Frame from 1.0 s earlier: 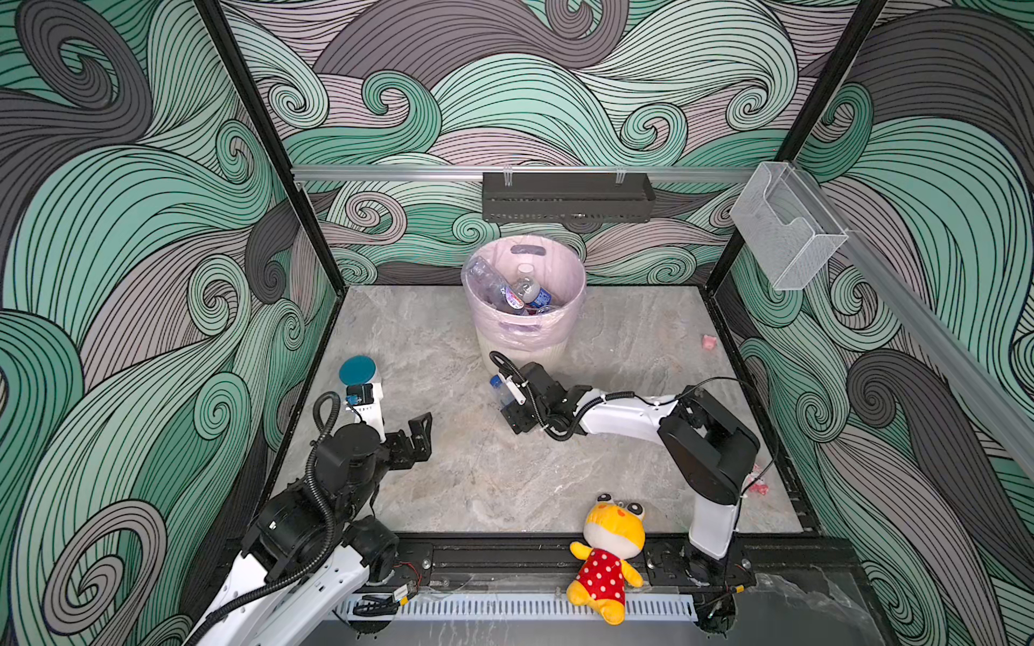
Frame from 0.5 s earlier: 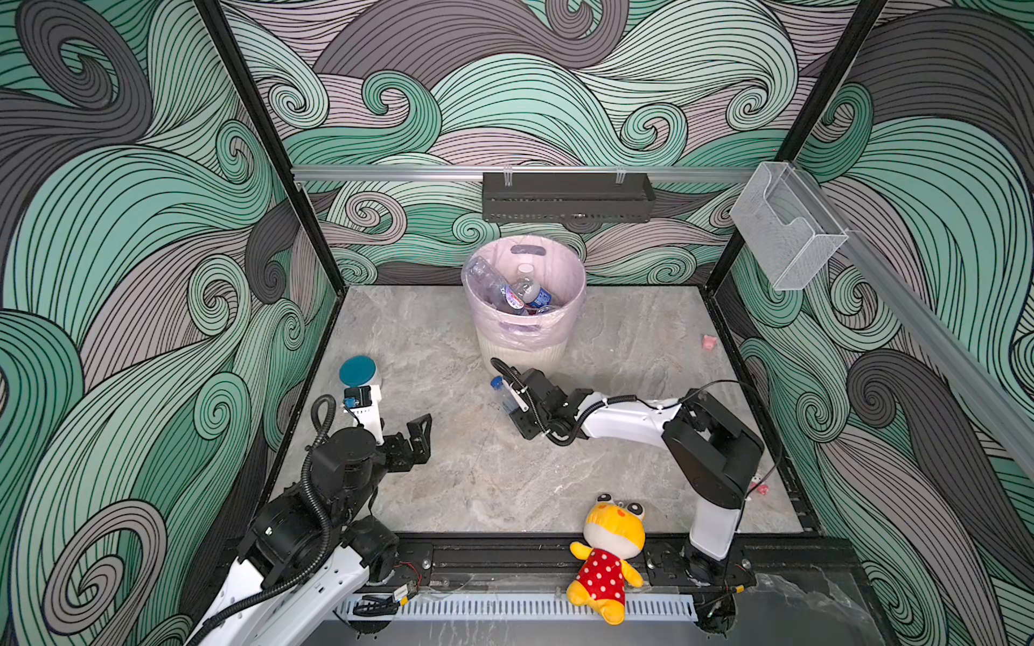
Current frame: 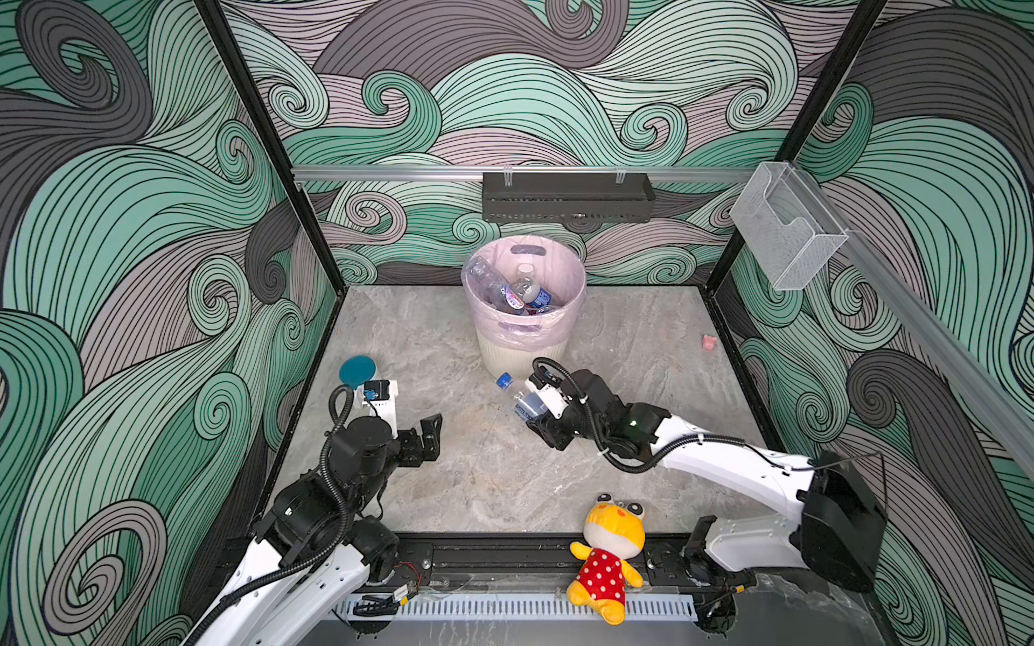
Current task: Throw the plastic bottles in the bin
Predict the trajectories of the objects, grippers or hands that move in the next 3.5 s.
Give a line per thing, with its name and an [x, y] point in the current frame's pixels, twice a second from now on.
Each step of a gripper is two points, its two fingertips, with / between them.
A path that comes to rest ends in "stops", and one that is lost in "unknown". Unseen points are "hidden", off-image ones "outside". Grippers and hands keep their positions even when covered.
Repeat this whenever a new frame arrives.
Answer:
clear plastic bottle with blue cap: [525, 402] [601, 383] [578, 260] [527, 279] stops
left gripper: [439, 415]/[436, 452] [448, 412]/[444, 447] [452, 401]/[446, 438] [442, 384]/[439, 418] [426, 369]/[429, 395] [420, 379]/[422, 402] [423, 377]/[424, 400] [418, 370]/[420, 392]
right gripper: [527, 422]/[541, 402] [596, 407]/[619, 392] [570, 291]/[593, 275] [571, 315]/[568, 292] [630, 364]/[625, 336] [646, 400]/[649, 376] [640, 397]/[643, 374] [640, 396]/[643, 370]

